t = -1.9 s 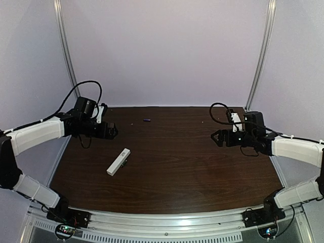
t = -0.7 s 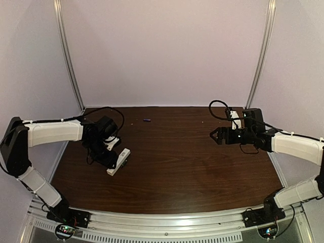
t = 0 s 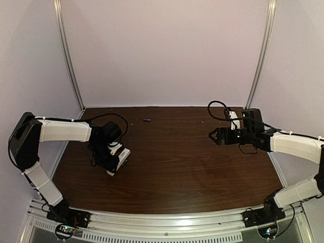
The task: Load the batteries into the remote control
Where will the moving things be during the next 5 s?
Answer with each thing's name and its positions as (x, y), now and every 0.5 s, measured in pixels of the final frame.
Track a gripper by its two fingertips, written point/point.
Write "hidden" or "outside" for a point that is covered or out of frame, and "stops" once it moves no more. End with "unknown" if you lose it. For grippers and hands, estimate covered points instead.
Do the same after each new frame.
white remote control body: (118, 162) (118, 162) (119, 145) (162, 129) (180, 140) (186, 146) (187, 146) (189, 138) (191, 130) (193, 121) (193, 121)
white battery cover: (118, 161) (118, 160) (119, 144) (161, 128) (179, 139) (185, 144) (186, 144) (188, 136) (191, 128) (193, 119) (194, 118)
left gripper: (114, 173)/(111, 167) (113, 171)/(109, 167) (115, 156)/(111, 152) (156, 143)/(150, 138) (171, 155)/(166, 150) (176, 160)/(171, 155) (177, 160)/(172, 155) (177, 147)/(172, 145) (177, 134)/(173, 136) (177, 121)/(173, 127) (177, 120)/(174, 126)
right gripper: (209, 136)/(210, 134) (208, 137)/(209, 135) (211, 130)/(212, 128) (210, 125)/(218, 118) (201, 138)/(202, 126) (194, 143)/(202, 130) (194, 142)/(203, 132) (196, 136)/(206, 127) (198, 129)/(210, 122) (199, 123)/(213, 117) (200, 122)/(214, 116)

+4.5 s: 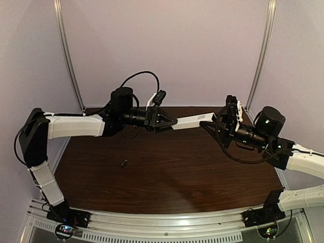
white remote control body: (193, 121) (193, 121) (194, 120) (195, 119) (196, 118) (196, 118) (194, 118) (190, 120) (190, 123) (187, 129) (185, 131)
white battery cover: (193, 119) (194, 118) (194, 117) (195, 116) (196, 115) (196, 115) (194, 116) (191, 117) (191, 121) (188, 127) (186, 130)
left gripper: (177, 121)/(173, 127) (177, 120)/(174, 126) (177, 119)/(175, 125) (178, 118)/(176, 124) (176, 116)/(176, 123) (175, 114)/(175, 122) (175, 114)/(173, 122) (174, 113)/(170, 121) (173, 115)/(169, 123) (171, 119)/(166, 126) (170, 122)/(165, 129)
right gripper: (199, 123)/(213, 117) (200, 122)/(214, 116) (201, 122)/(215, 116) (202, 121)/(216, 115) (203, 121)/(219, 115) (203, 122)/(219, 116) (201, 123)/(216, 117) (198, 125)/(214, 119) (196, 137)/(211, 125) (195, 141)/(204, 125) (194, 140)/(202, 130)

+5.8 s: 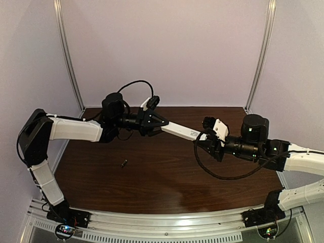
white remote control body: (184, 133) (183, 134) (183, 136) (184, 137) (184, 141) (181, 155) (178, 162) (175, 164) (174, 166) (172, 164) (169, 156)
white battery cover: (184, 131) (183, 132) (182, 133) (178, 130) (164, 120) (152, 128) (151, 136) (151, 139) (152, 146) (152, 150) (152, 150)
left gripper: (169, 123)/(164, 131) (169, 121)/(165, 125) (167, 122)/(164, 125) (163, 119)/(160, 122) (148, 112)/(145, 115) (139, 121)/(136, 124) (139, 129)/(137, 131) (140, 132)/(137, 135) (140, 138)/(136, 143) (139, 134)/(135, 136) (142, 139)/(140, 128)
right gripper: (193, 141)/(201, 133) (192, 143)/(200, 134) (191, 145)/(199, 136) (191, 145)/(198, 136) (191, 149)/(197, 141) (188, 162)/(194, 154) (184, 168)/(191, 161) (182, 170)/(188, 163) (181, 171)/(188, 165) (180, 169)/(186, 163) (178, 162)/(185, 153)

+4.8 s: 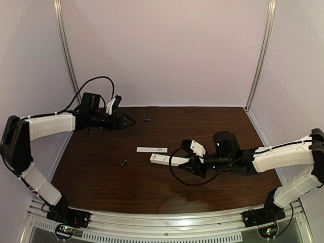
white remote control body: (170, 160) (168, 153) (170, 160) (172, 154) (173, 137) (173, 124) (176, 127) (177, 127) (188, 124) (195, 126) (195, 129)
left gripper: (136, 123)/(134, 120) (148, 154)/(147, 136) (155, 163)/(156, 147) (160, 159)/(159, 148) (164, 145)/(160, 137) (166, 134)/(160, 127) (170, 137)/(164, 129) (169, 136)/(162, 128) (153, 122)/(140, 106) (149, 113)/(143, 105) (150, 118)/(148, 112)
right gripper: (178, 166)/(185, 159) (179, 159)/(186, 149) (182, 164)/(188, 152) (184, 156)/(191, 139) (188, 134)/(199, 125) (185, 121)/(188, 119) (187, 114)/(194, 121) (189, 115)/(196, 121) (200, 111)/(207, 118) (206, 113)/(212, 120) (206, 117)/(212, 123)

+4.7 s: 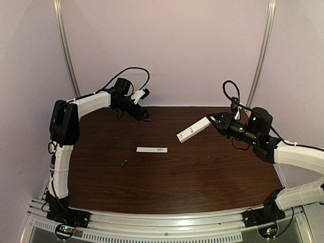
white remote control body: (195, 129) (195, 130) (195, 130) (194, 130) (194, 130) (195, 131) (197, 136) (201, 142) (201, 146) (200, 150) (199, 154)
purple battery: (147, 120) (147, 120) (147, 120) (147, 120) (148, 121) (148, 123) (145, 129) (150, 150) (151, 158) (151, 164) (151, 170)
left gripper: (149, 116)/(144, 109) (150, 120)/(151, 114) (151, 121)/(154, 116) (150, 122)/(154, 118) (149, 123)/(152, 121) (147, 125)/(149, 123) (144, 132)/(145, 129) (148, 152)/(149, 149) (149, 160)/(151, 157) (150, 165)/(152, 163) (151, 171)/(154, 168)
right gripper: (206, 116)/(213, 123) (205, 117)/(212, 124) (205, 117)/(211, 124) (205, 117)/(211, 124) (204, 118)/(211, 124) (204, 118)/(211, 125) (207, 123)/(213, 129) (210, 128)/(217, 135) (209, 133)/(216, 139) (208, 137)/(214, 143) (207, 141)/(213, 147)

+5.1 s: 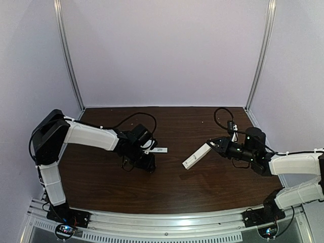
purple battery: (151, 171) (151, 171) (151, 171) (149, 169) (142, 168) (137, 168) (133, 168) hidden hidden (147, 157) (146, 155)
left gripper: (151, 172)/(154, 170) (152, 171)/(156, 169) (152, 170)/(158, 167) (148, 167)/(152, 165) (141, 164)/(145, 163) (131, 169)/(139, 166) (126, 173)/(134, 170) (131, 173)/(137, 170) (139, 166)/(143, 163) (143, 157)/(147, 155) (143, 154)/(146, 153)

